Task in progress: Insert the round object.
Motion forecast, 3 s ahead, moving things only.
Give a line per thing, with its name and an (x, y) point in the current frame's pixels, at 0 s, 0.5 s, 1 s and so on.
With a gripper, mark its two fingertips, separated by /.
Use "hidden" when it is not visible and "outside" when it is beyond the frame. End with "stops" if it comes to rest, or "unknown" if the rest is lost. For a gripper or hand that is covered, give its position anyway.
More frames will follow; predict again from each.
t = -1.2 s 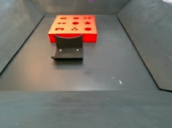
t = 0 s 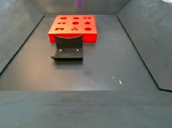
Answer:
purple cylindrical peg: (79, 4) (73, 8) (73, 11) (76, 12) (76, 12) (75, 13) (74, 15)
robot gripper: outside outside outside outside outside (71, 3)/(78, 2) (70, 11)/(78, 10)

